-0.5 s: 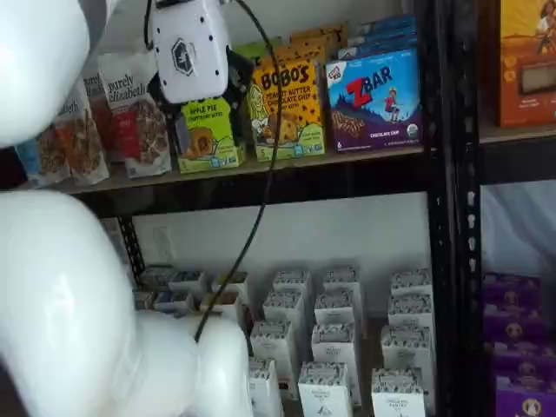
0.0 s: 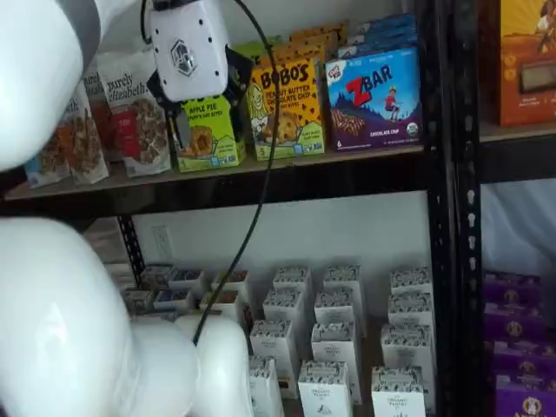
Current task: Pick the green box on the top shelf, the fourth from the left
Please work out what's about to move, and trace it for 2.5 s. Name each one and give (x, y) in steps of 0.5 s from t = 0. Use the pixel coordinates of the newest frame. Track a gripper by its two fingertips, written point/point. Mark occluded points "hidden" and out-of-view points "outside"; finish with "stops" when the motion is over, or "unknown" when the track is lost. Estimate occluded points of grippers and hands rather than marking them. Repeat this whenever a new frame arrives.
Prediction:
white gripper with black fingers: (184, 148)/(238, 142) (180, 142)/(232, 137) (176, 136)/(227, 131) (177, 125)/(225, 118) (179, 113)/(225, 106) (182, 97)/(225, 89)

